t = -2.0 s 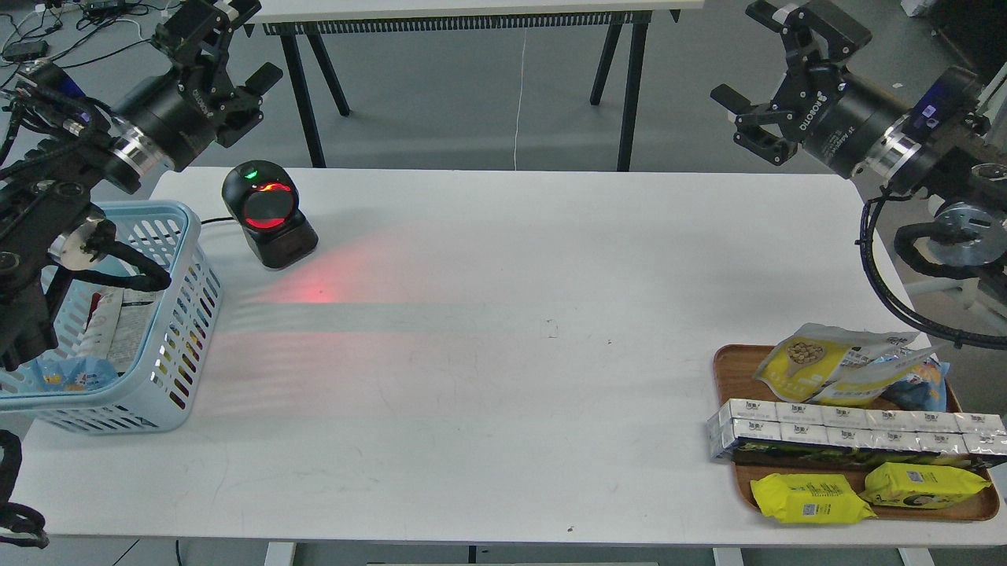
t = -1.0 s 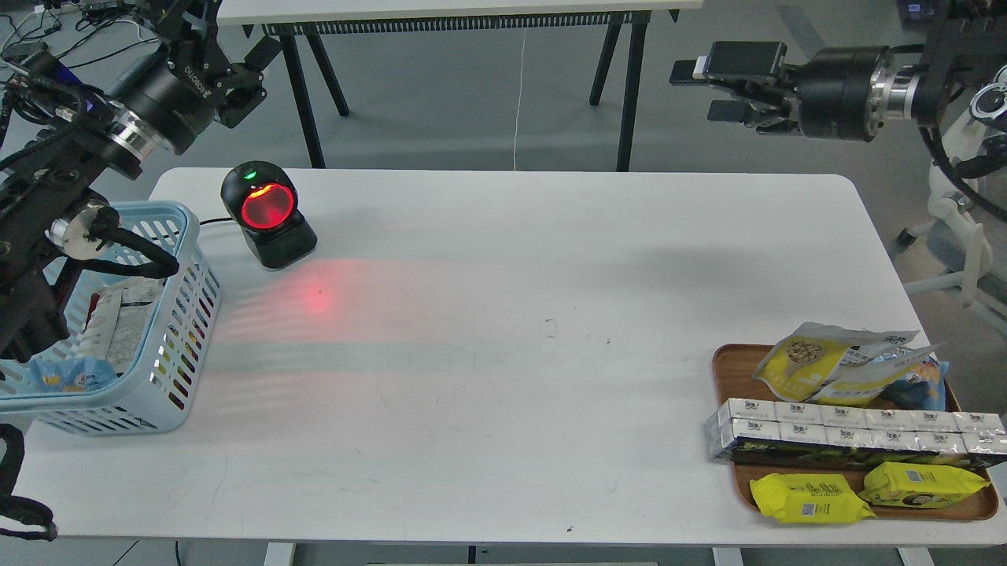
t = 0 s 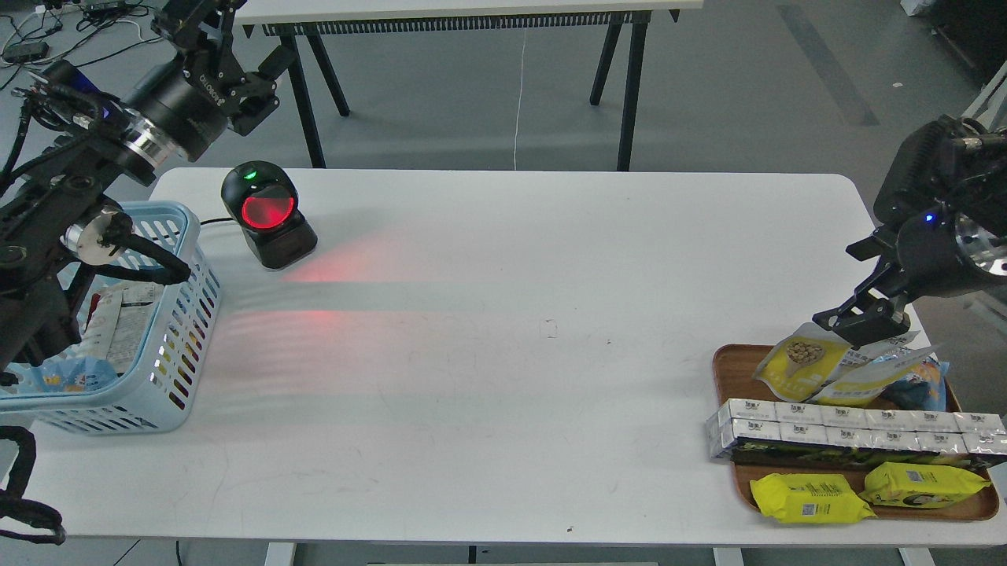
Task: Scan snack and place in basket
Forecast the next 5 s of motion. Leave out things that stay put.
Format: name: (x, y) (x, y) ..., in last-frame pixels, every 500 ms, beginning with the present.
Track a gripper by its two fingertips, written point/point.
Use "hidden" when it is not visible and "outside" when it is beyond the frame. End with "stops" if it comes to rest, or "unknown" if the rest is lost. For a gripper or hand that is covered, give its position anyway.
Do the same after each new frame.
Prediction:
yellow and white snack pouch: (828, 362) (828, 362) (829, 363) (824, 360) (807, 341) (744, 269) (524, 278) (489, 330) stops
robot's left gripper: outside/(292, 57) outside/(292, 61) outside/(289, 62) outside/(300, 65) outside/(300, 61) outside/(296, 61) outside/(278, 55) outside/(267, 51) outside/(271, 52) outside/(258, 28) outside
robot's right gripper: (821, 311)/(854, 247) (834, 341)/(862, 282) (832, 351)/(852, 313) (816, 343)/(823, 331) (819, 339)/(819, 339) (754, 237)/(754, 237) (528, 260)/(528, 260) (490, 330)/(496, 281) (420, 279)/(448, 216) (570, 15)/(611, 46) outside

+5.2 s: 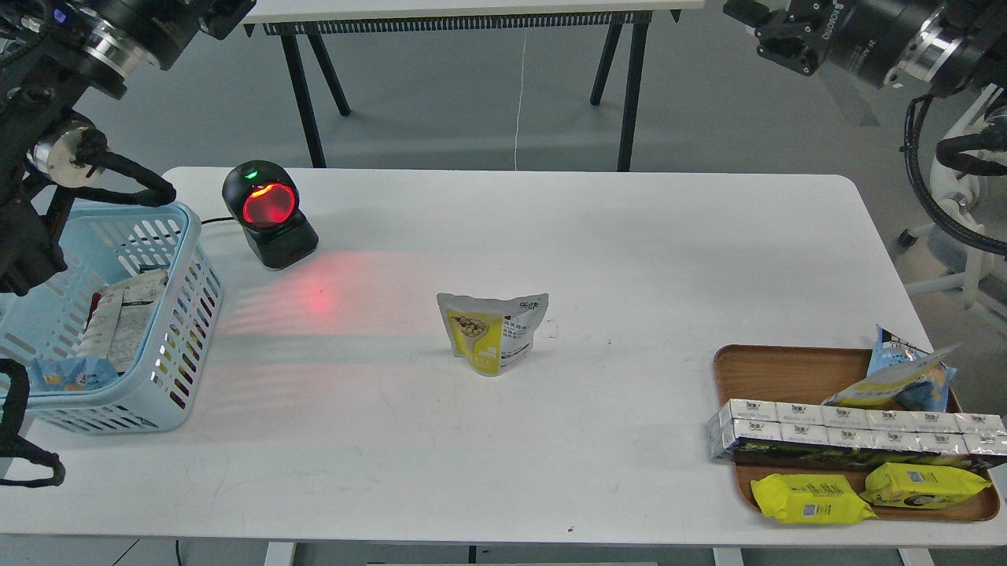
yellow and white snack pouch: (493, 330) (493, 330) (493, 330) (493, 330) (493, 330) (493, 331) (495, 330) (479, 284) (400, 203) (318, 201) (235, 188)
robot's left gripper: outside outside (572, 91)/(522, 59) (545, 294)/(511, 246) (520, 289)/(495, 231) (504, 330)/(488, 291) (502, 305)/(502, 305) (493, 279)/(493, 279) (366, 115)/(366, 115) (319, 169)/(319, 169) (229, 119)/(229, 119)
robot's right gripper: outside outside outside/(799, 23) outside/(766, 64) (814, 2)/(763, 77) (820, 6)/(769, 81) (821, 12)/(771, 86) (827, 7)/(775, 82) (829, 2)/(775, 77) outside/(778, 69) outside/(777, 70)

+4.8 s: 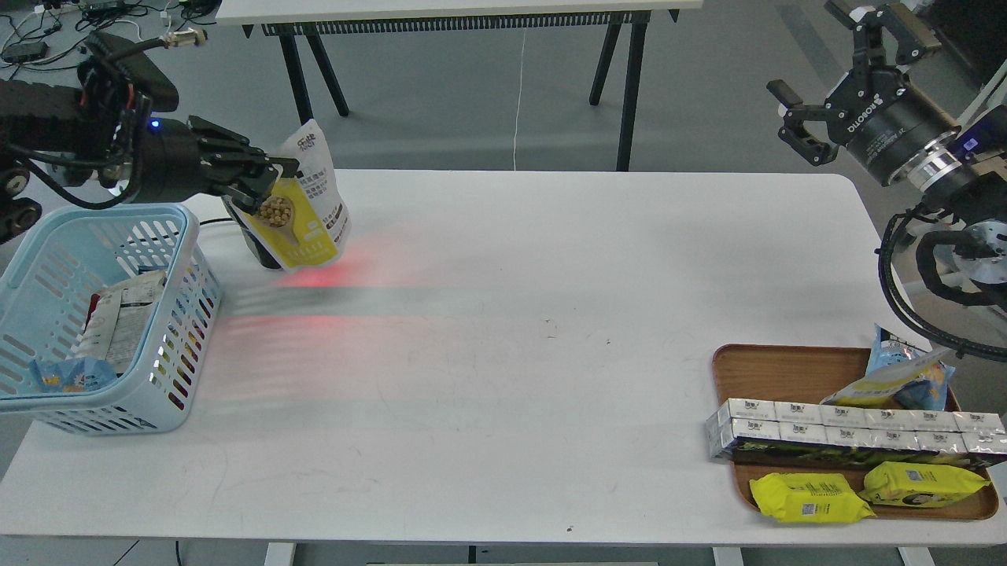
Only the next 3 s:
yellow and white snack pouch: (293, 200) (107, 162) (44, 192) (82, 234) (105, 259) stops
robot's left gripper: (285, 160)/(285, 160) (102, 114)/(101, 113) (39, 145)/(38, 144) (65, 188)/(53, 180) (168, 122)/(111, 97) outside outside
robot's right gripper: outside/(780, 70) outside/(778, 67) outside/(780, 66) outside/(782, 65) outside/(775, 60) outside/(757, 29) outside/(732, 37)

